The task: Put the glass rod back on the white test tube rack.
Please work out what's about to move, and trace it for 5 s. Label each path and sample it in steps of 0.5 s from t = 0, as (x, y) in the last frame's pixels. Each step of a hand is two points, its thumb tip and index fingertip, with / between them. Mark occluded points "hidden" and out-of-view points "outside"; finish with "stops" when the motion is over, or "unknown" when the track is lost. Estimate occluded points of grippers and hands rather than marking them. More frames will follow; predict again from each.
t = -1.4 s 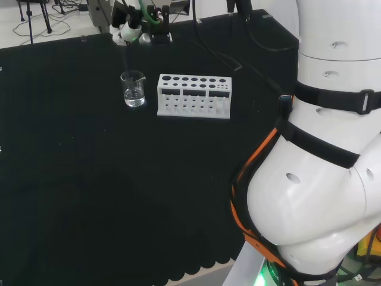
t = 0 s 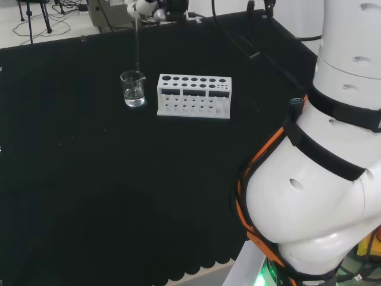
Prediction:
glass rod: (137, 38) (157, 27) (165, 28) (169, 30) (171, 33) (168, 40) (166, 46) (166, 47) (166, 48) (166, 51) (165, 56)
robot hand: (138, 15)/(132, 12) (158, 4)/(152, 2) (167, 5)/(162, 3) (171, 7)/(166, 4) (173, 10)/(168, 7) (171, 15)/(166, 13) (168, 21)/(162, 19) (167, 23)/(162, 20) (168, 24)/(162, 21) (168, 27)/(162, 24) (166, 32)/(161, 29)

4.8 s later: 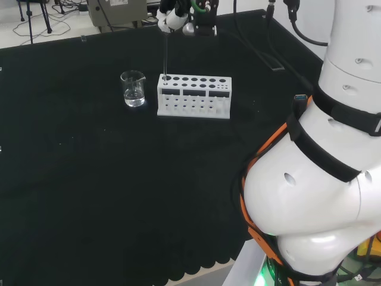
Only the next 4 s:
glass rod: (166, 54) (165, 58) (164, 66) (164, 71) stops
robot hand: (167, 30)/(161, 27) (166, 34)/(160, 31) (164, 42)/(159, 39) (162, 48)/(156, 44) (160, 49)/(155, 46) (162, 50)/(156, 40) (164, 52)/(156, 32) (166, 52)/(158, 25) (168, 48)/(161, 21)

